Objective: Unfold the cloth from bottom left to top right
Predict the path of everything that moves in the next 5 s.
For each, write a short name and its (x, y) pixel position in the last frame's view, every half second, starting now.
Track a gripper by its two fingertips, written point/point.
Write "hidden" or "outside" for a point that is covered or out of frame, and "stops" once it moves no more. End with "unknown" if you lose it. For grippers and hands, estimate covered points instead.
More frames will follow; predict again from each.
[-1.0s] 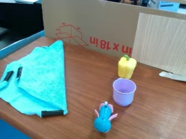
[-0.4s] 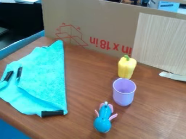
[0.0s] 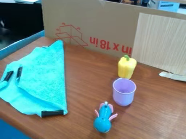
turquoise cloth with black tabs: (37, 80) (37, 80) (37, 80) (37, 80) (37, 80) (37, 80) (37, 80) (38, 81) (38, 81) (42, 80) (49, 79)
black robot gripper: outside (0, 64)/(7, 58) (0, 71)/(13, 66) (2, 73)/(19, 67) (7, 76)/(24, 71) (14, 78)/(24, 75) (17, 73)/(23, 72) (28, 64)/(34, 62) (46, 57)/(52, 55) (67, 55)/(73, 54) (90, 57)/(95, 55)

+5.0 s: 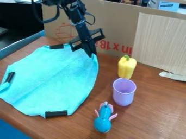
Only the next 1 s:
black robot gripper: (90, 57)/(95, 55) (95, 58)/(102, 55) (84, 53)/(101, 44)

